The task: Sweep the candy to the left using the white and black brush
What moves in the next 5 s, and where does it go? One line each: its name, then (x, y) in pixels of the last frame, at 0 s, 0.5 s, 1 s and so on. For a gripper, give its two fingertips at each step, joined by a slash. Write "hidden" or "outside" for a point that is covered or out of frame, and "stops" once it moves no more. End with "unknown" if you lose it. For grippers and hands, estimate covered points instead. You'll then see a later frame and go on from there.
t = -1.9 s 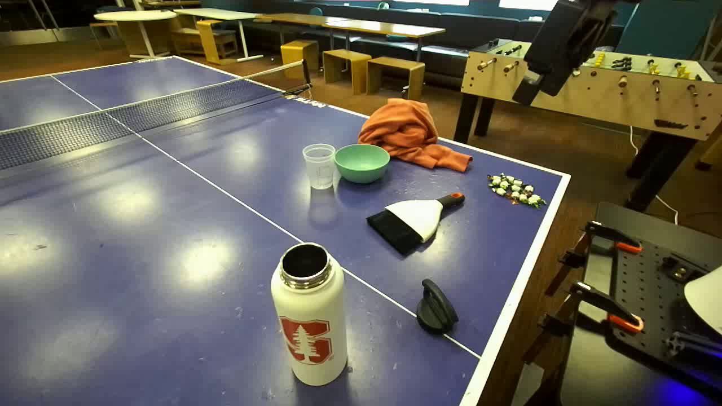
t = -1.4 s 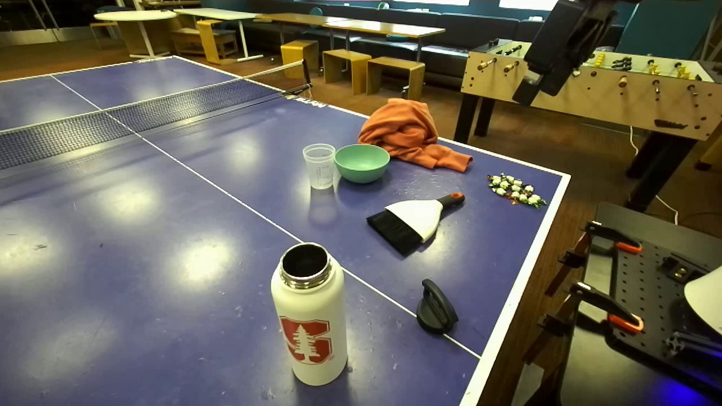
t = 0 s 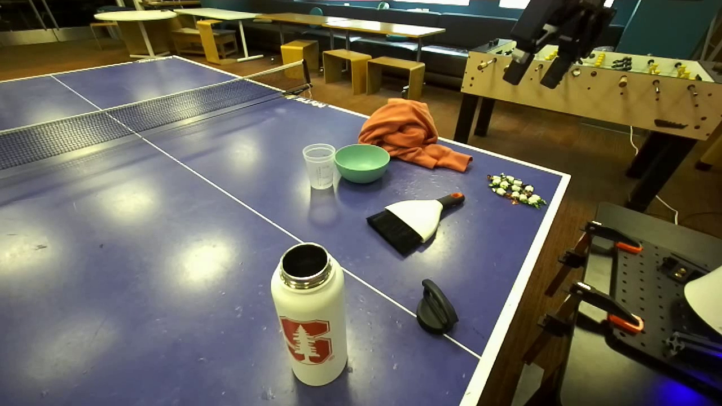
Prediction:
gripper: (545, 86)/(512, 83) (525, 99)/(486, 84) (503, 124)/(464, 103) (499, 127)/(461, 105) (495, 139)/(461, 119) (488, 158)/(458, 140) (483, 172)/(454, 156) (479, 169)/(450, 152) (472, 179)/(443, 163) (470, 192)/(442, 177) (464, 202)/(437, 186)

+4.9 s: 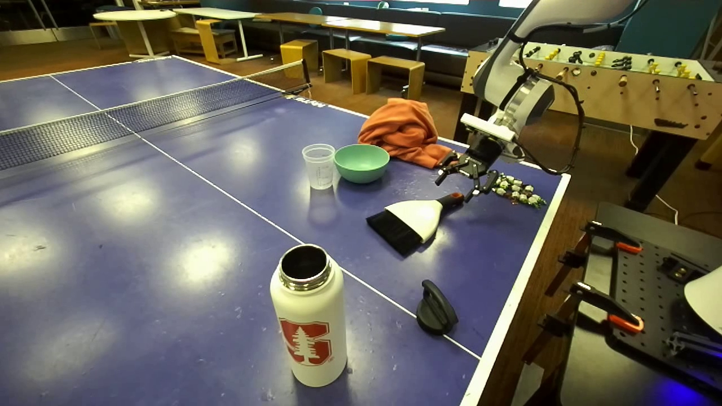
white and black brush: (413, 222) (413, 222) (413, 222) (413, 222) (413, 222) (413, 222) (413, 222) (412, 222) (412, 220) (416, 214) (433, 193)
gripper: (464, 201)/(438, 185) (463, 206)/(437, 190) (457, 206)/(431, 190) (450, 207)/(423, 192) (448, 212)/(422, 198) (452, 213)/(427, 199) (453, 214)/(428, 200) (445, 212)/(428, 203) (439, 210)/(429, 204) (445, 203)/(435, 197) (464, 182)/(453, 176)

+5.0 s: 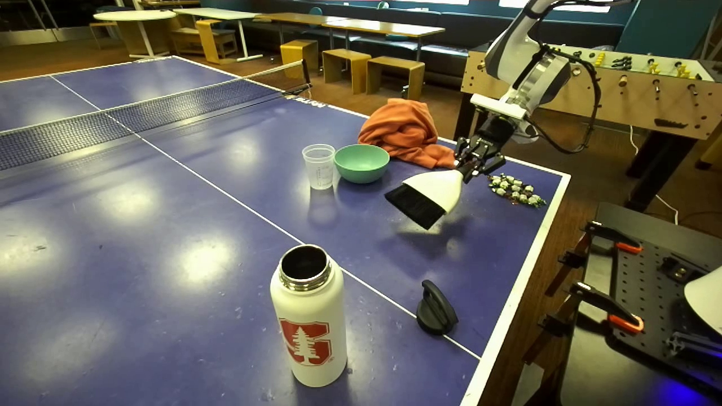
white and black brush: (433, 193) (450, 171) (464, 152) (467, 148) (480, 132) (487, 128) (493, 125) (516, 123) (532, 122) (544, 121) (553, 118)
gripper: (464, 182)/(453, 176) (485, 158)/(477, 152) (495, 151)/(489, 145) (496, 149)/(491, 143) (507, 135)/(505, 131) (512, 127)/(514, 124) (513, 130)/(516, 128) (531, 129)/(538, 129) (540, 128)/(550, 128) (545, 131)/(556, 132) (569, 117)/(582, 119)

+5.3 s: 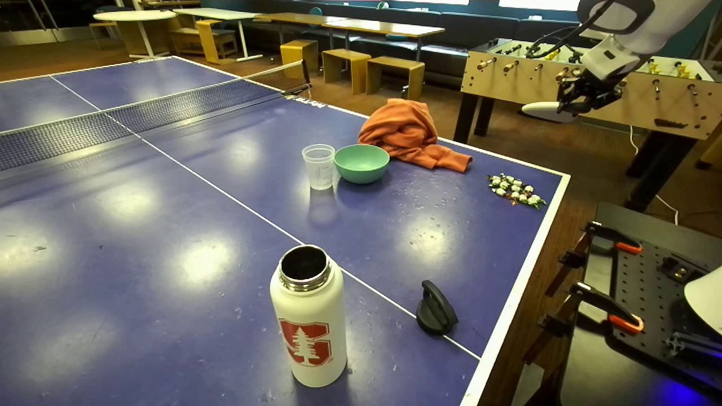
white and black brush: (555, 111) (530, 116) (543, 127) (551, 142) (552, 152) (551, 161) (544, 178) (534, 191) (521, 198) (507, 204) (515, 197)
pile of wrapped candy: (514, 189) (514, 189) (514, 189) (514, 189) (514, 189) (514, 189) (514, 190) (509, 192) (500, 195) (490, 197) (486, 198)
single wrapped candy: (535, 200) (535, 200) (535, 200) (535, 200) (535, 200) (535, 200) (535, 200) (537, 203) (539, 207) (541, 211) (541, 213)
gripper: (559, 111)/(572, 114) (532, 117)/(545, 120) (544, 125)/(558, 128) (550, 143)/(564, 147) (547, 148)/(561, 152) (544, 156)/(558, 161) (537, 174)/(551, 180) (524, 193)/(539, 199) (506, 209)/(522, 215) (492, 220)/(508, 225) (518, 209)/(534, 214)

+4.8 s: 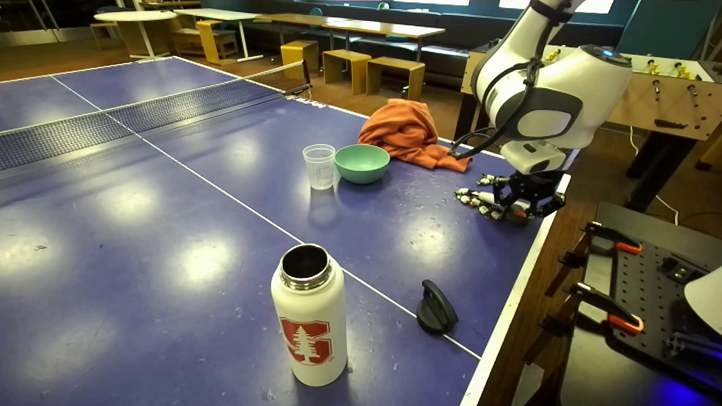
white and black brush: (504, 206) (531, 182) (536, 152) (533, 140) (552, 175) (568, 171) (570, 173) (571, 165) (557, 155) (535, 156) (526, 166)
gripper: (503, 218)/(519, 222) (527, 187)/(542, 192) (531, 156)/(545, 162) (527, 139)/(541, 145) (560, 179)/(577, 183) (575, 174)/(592, 179) (577, 175)/(594, 180) (578, 170)/(595, 175) (560, 156)/(575, 161) (529, 156)/(543, 160) (522, 171)/(535, 176)

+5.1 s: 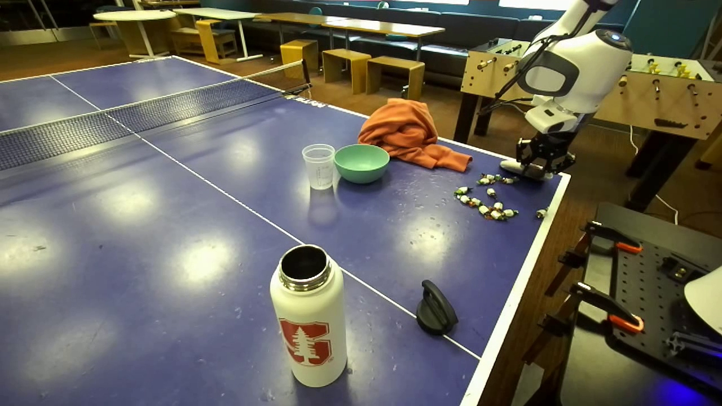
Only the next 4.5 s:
white and black brush: (527, 169) (518, 172) (509, 175) (500, 179) (494, 186) (489, 196) (491, 198) (503, 190) (537, 163) (561, 156)
gripper: (522, 175)/(535, 179) (516, 178)/(529, 182) (508, 180)/(521, 184) (499, 183)/(512, 188) (493, 193)/(507, 198) (488, 204)/(502, 209) (483, 213)/(498, 218) (501, 195)/(516, 200) (537, 161)/(551, 167) (551, 155)/(565, 161)

